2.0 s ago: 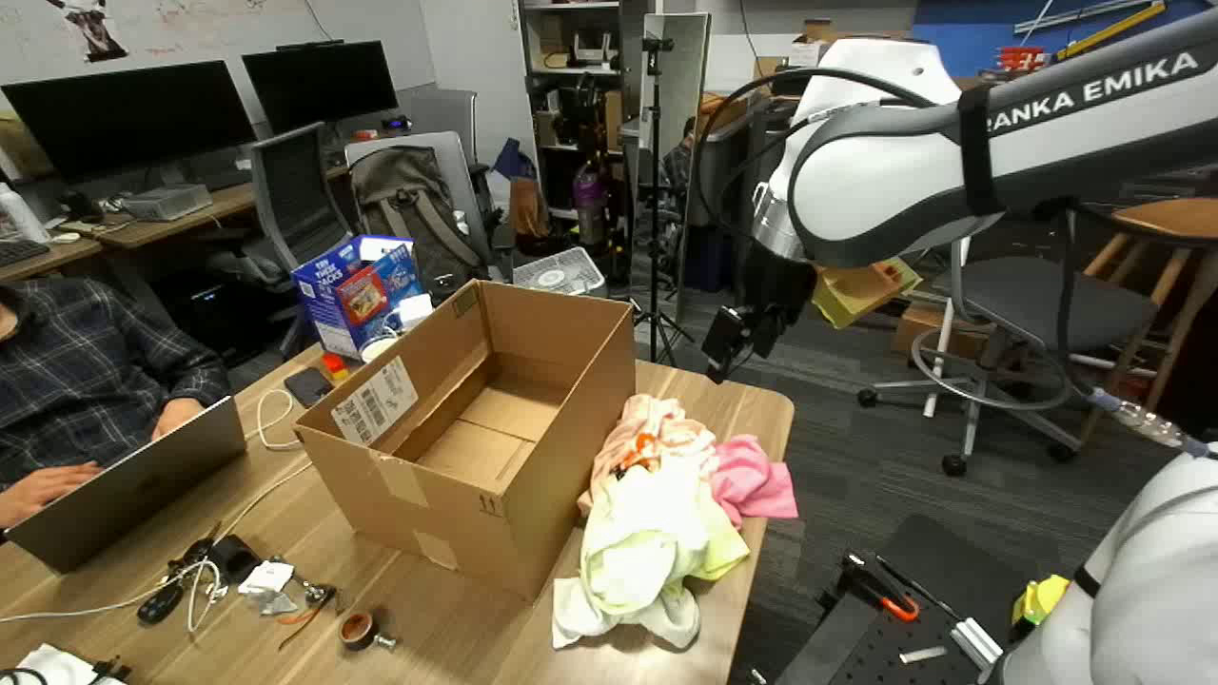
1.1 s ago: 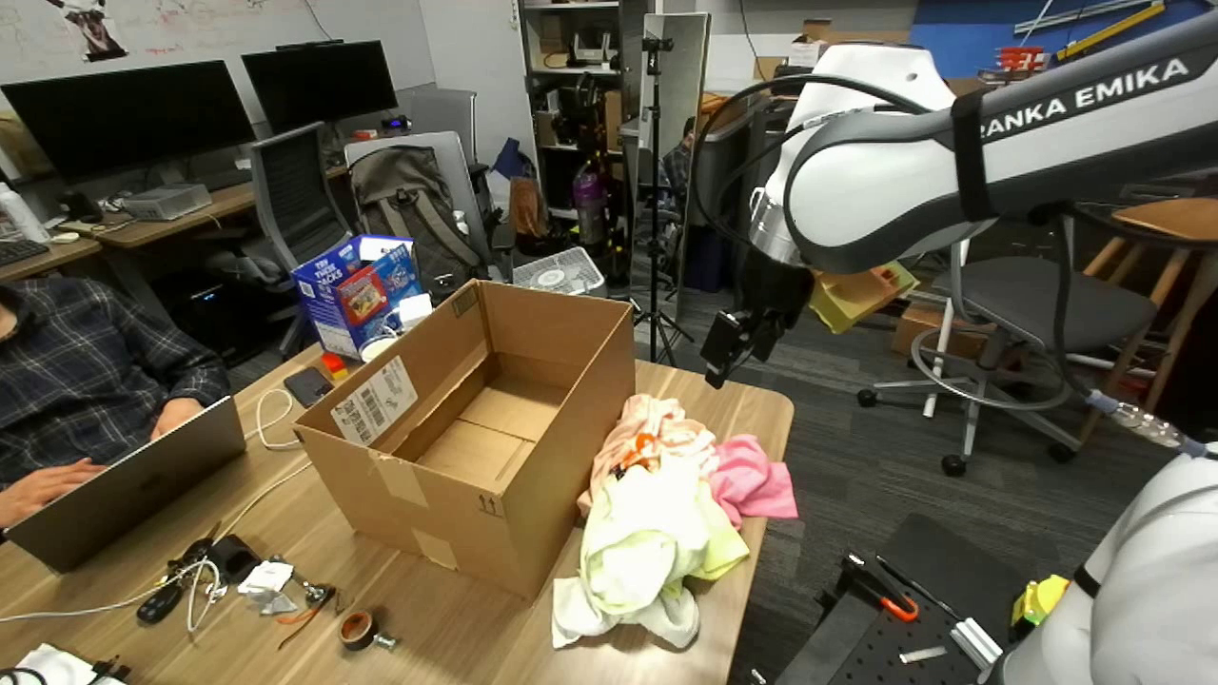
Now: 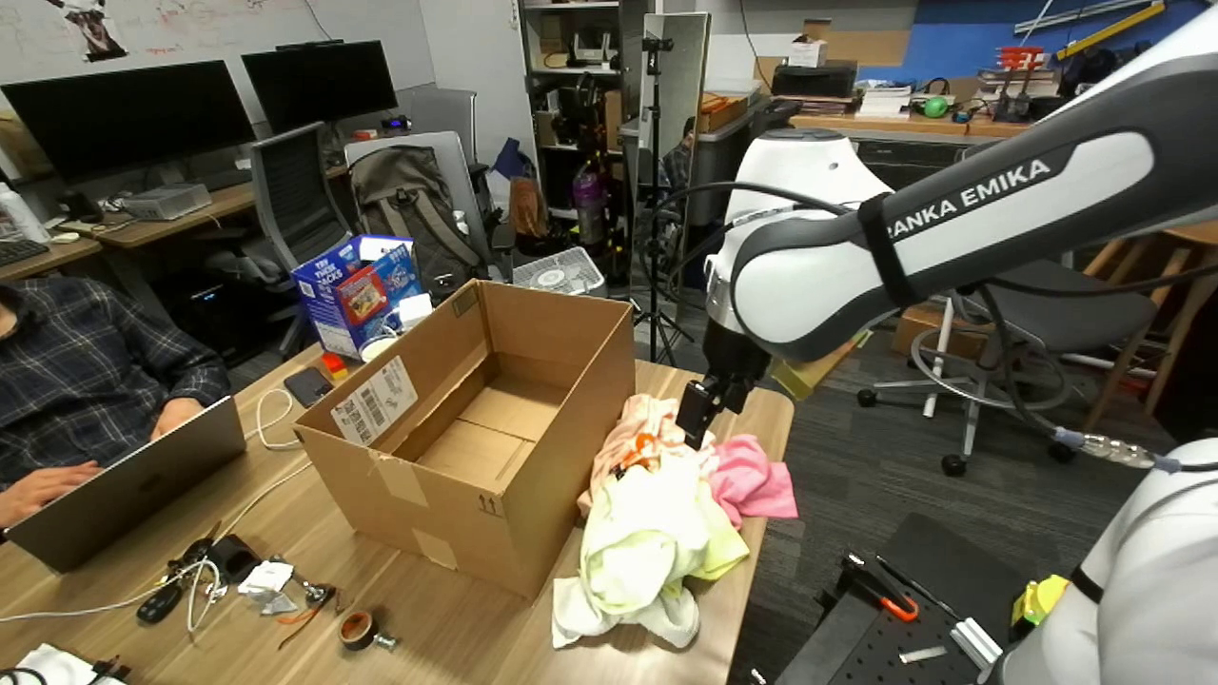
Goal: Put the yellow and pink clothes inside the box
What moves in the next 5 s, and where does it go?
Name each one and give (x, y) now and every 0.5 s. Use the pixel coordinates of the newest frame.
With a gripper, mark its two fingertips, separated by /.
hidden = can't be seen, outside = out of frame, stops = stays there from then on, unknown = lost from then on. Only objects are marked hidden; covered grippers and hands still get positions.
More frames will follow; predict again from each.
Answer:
gripper: (733, 409)/(695, 443) (708, 433)/(670, 467) (700, 450)/(664, 484) (700, 469)/(665, 504) (691, 495)/(658, 532) (693, 504)/(662, 543) (706, 514)/(676, 552) (711, 526)/(680, 564) (674, 536)/(641, 571) (657, 508)/(626, 541) (659, 509)/(639, 533)

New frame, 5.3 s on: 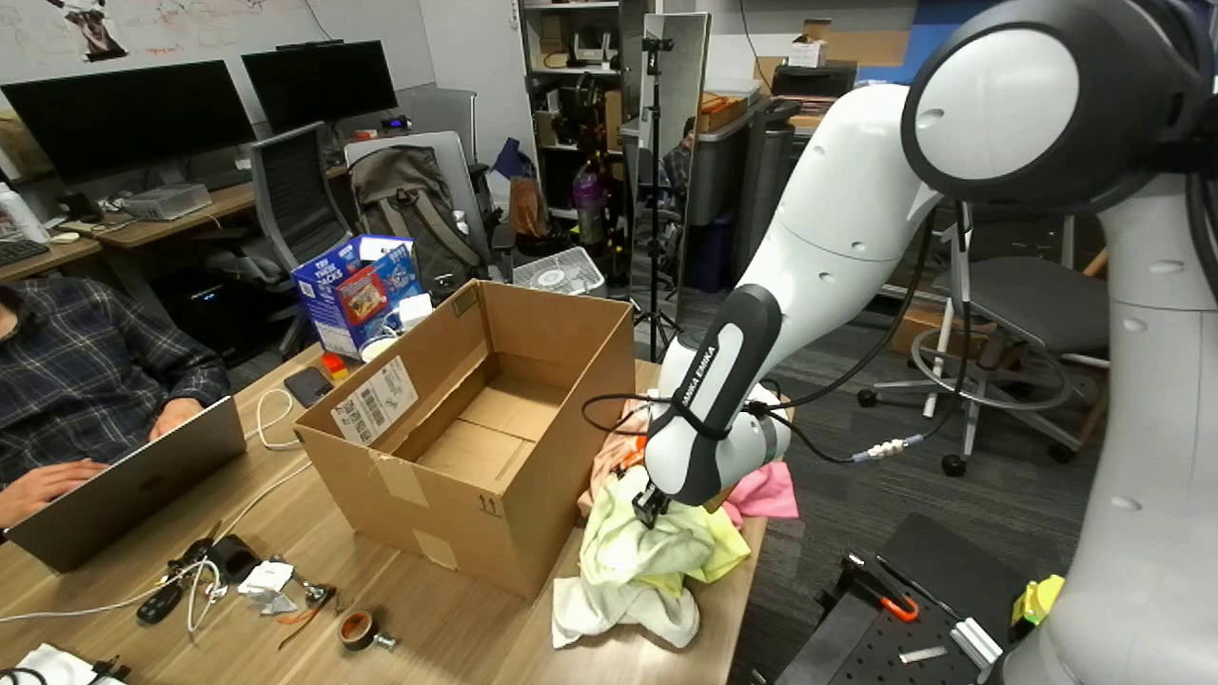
pale green cloth: (643, 527) (637, 530) (614, 529) (583, 507) (561, 481) (527, 452) (493, 418) (449, 392) (406, 363) (423, 346) (460, 362)
gripper: (660, 511)/(648, 525) (638, 510)/(637, 511) (582, 490)/(581, 490) (537, 458)/(536, 459) (520, 421)/(519, 421) (488, 374)/(486, 374) (457, 321)/(456, 321) (422, 277)/(420, 276) (374, 224)/(372, 223) (405, 230)/(403, 229) (440, 264)/(438, 264)

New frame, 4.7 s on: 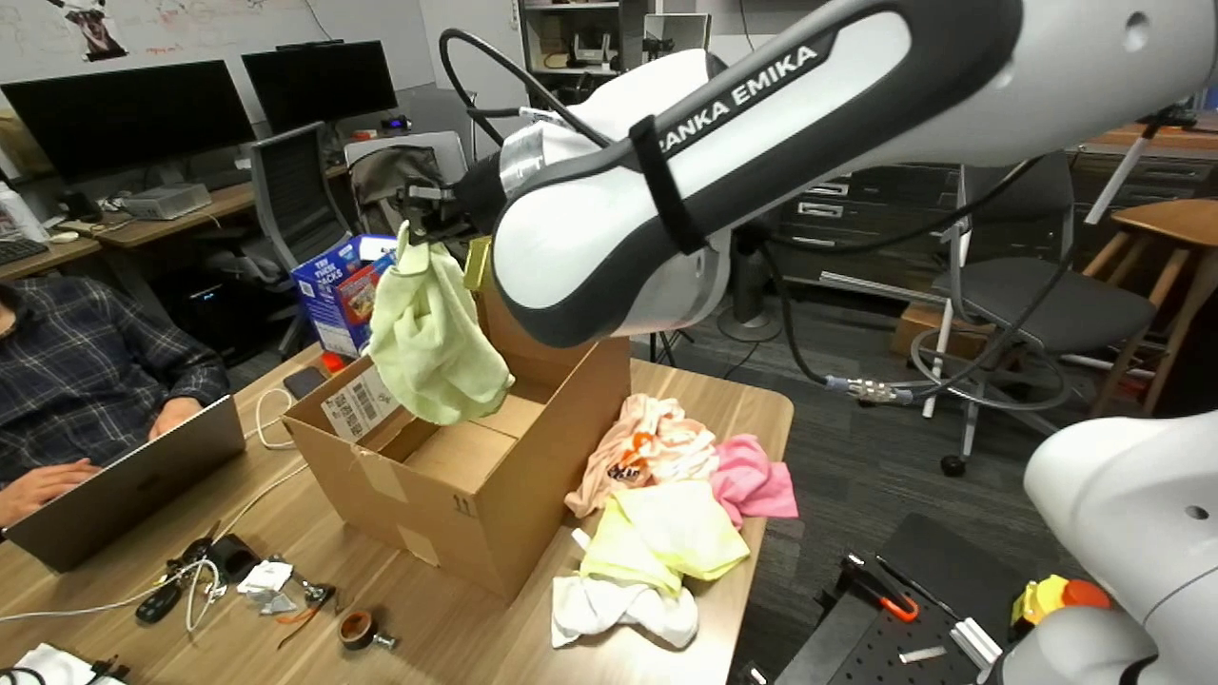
pale green cloth: (436, 342) (471, 372) (525, 453) hidden hidden hidden hidden hidden hidden hidden hidden
gripper: (412, 234)/(410, 233) (456, 281)/(454, 281) (493, 315)/(472, 318) (547, 335)/(494, 346) (597, 349)/(538, 365) (644, 334)/(581, 355) (665, 283)/(601, 307) (686, 282)/(622, 306) (708, 292)/(647, 318) (740, 317)/(680, 345) (765, 360)/(710, 393)

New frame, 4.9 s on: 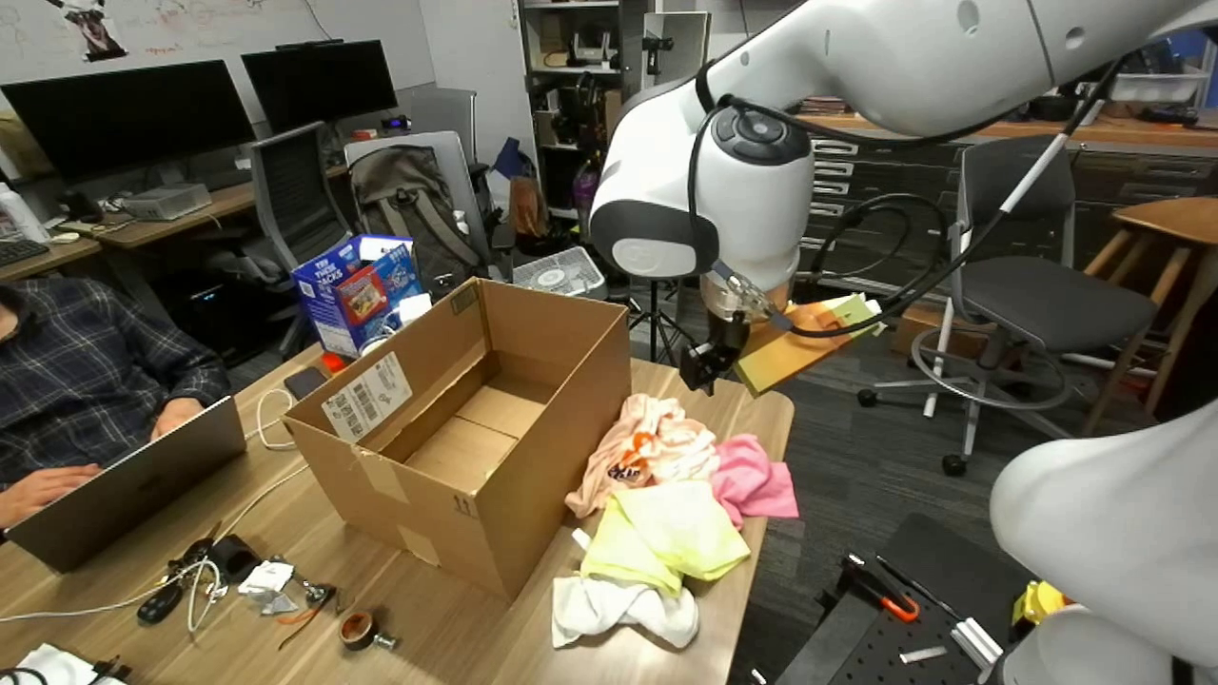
gripper: (765, 353)/(709, 385) (755, 395)/(705, 431) (733, 417)/(690, 454) (719, 431)/(676, 465) (715, 439)/(670, 468) (720, 446)/(675, 473) (724, 460)/(682, 489) (719, 478)/(681, 508) (723, 488)/(687, 520) (721, 495)/(689, 528) (720, 498)/(691, 532)

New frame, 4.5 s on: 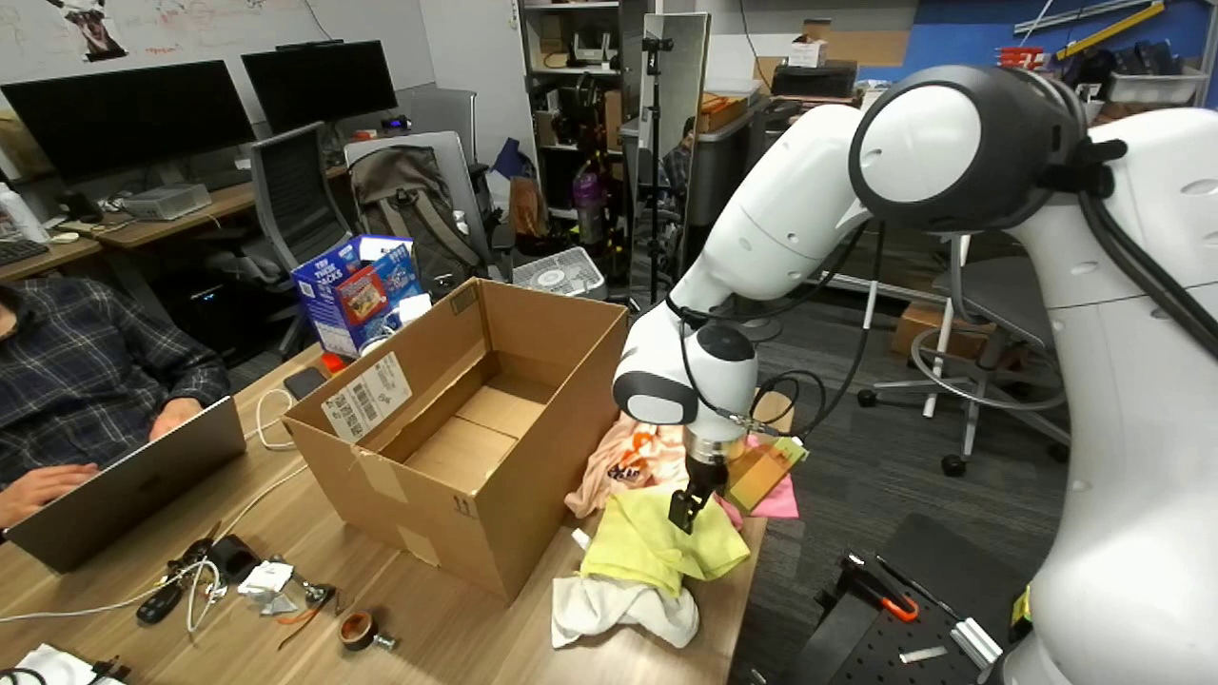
yellow cloth: (664, 537) (664, 537) (664, 537) (664, 536) (664, 534) (658, 531) (626, 526) (596, 503) (564, 465) (527, 414) (489, 371)
pink cloth: (748, 481) (748, 481) (748, 481) (748, 482) (748, 486) (743, 489) (706, 493) (667, 482) (633, 455) (601, 412) (573, 375)
white cloth: (624, 599) (624, 599) (624, 599) (624, 599) (625, 599) (624, 598) (607, 597) (598, 592) stops
gripper: (721, 495)/(689, 528) (720, 498)/(691, 532) (721, 498)/(692, 532) (723, 495)/(694, 527) (716, 500)/(700, 519) (702, 503)/(699, 506) (659, 488)/(656, 491) (612, 459)/(608, 461) (577, 426)/(572, 427) (544, 370)/(539, 370) (516, 314)/(510, 313)

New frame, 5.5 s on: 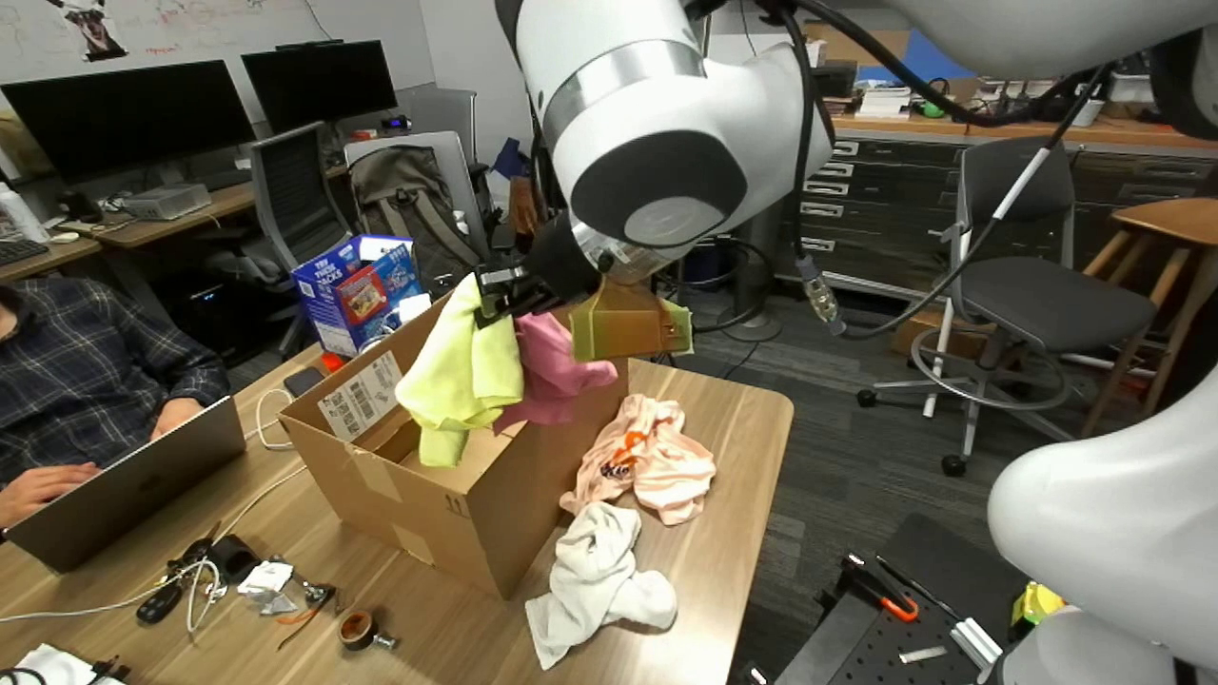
yellow cloth: (461, 371) (477, 394) (497, 424) (503, 440) (481, 439) (444, 430) (481, 382) (485, 375) (418, 418) (340, 415) (337, 363)
pink cloth: (552, 373) (563, 386) (582, 403) (593, 418) (577, 409) (556, 403) (583, 376) (586, 377) (530, 413) (459, 412) (442, 377)
gripper: (486, 316)/(480, 316) (493, 341)/(487, 343) (512, 361)/(506, 364) (519, 369)/(512, 372) (498, 359)/(490, 362) (465, 340)/(457, 344) (514, 294)/(507, 295) (535, 296)/(528, 297) (453, 350)/(446, 351) (391, 337)/(383, 337) (391, 295)/(383, 294)

